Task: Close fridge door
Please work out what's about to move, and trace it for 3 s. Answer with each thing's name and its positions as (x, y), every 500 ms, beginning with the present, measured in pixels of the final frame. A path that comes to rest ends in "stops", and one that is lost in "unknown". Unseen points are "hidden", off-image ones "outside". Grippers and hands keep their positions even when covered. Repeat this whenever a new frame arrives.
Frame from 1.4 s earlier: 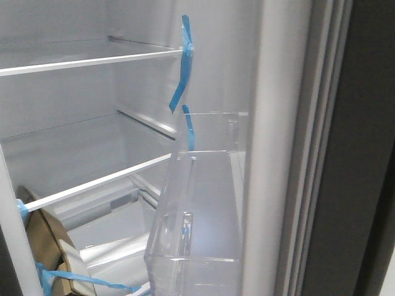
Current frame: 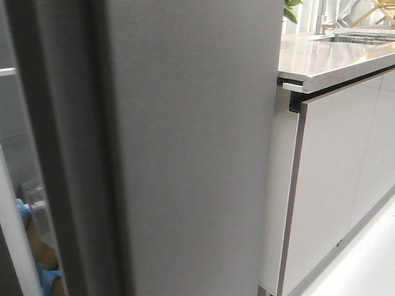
dark gray fridge door: (156, 142) (145, 143) (140, 143) (136, 143) stops

